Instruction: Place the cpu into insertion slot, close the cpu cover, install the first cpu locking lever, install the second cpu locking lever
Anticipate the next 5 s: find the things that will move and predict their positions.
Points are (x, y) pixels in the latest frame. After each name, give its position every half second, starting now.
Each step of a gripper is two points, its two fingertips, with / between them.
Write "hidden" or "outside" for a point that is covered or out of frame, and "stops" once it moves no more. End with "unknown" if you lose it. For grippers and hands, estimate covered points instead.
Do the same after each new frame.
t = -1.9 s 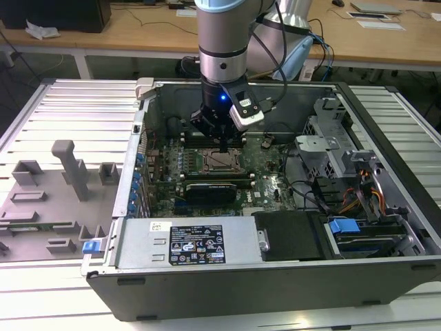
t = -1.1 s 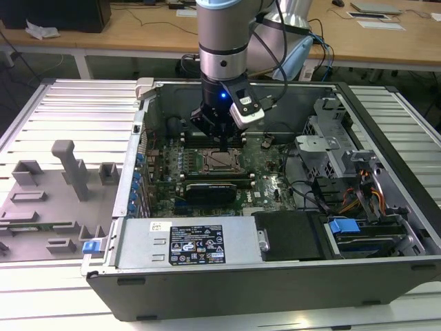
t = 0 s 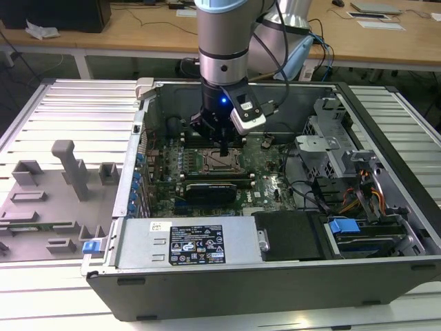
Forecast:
metal CPU locking lever: (223, 163) (223, 163) (223, 164) (223, 164) (222, 165) (221, 168) (221, 170) stops
gripper: (224, 154)/(224, 154) (224, 157)/(224, 157) (224, 160)/(224, 160) (221, 160)/(221, 160) (219, 162)/(219, 162) (217, 165)/(217, 165) (215, 168)/(214, 168) (211, 170)/(211, 170) (207, 171)/(207, 171) stops

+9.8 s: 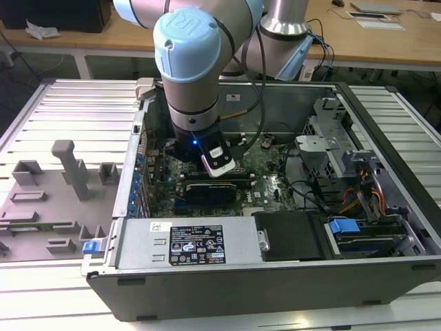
gripper: (202, 168)/(202, 168) (202, 168)/(201, 168) (201, 169)/(201, 169) (201, 171)/(201, 171) (201, 169)/(201, 169) (201, 164)/(201, 164) (201, 164)/(201, 164) (214, 164)/(213, 164) (223, 164)/(223, 164) (224, 161)/(224, 161) (223, 158)/(223, 158)

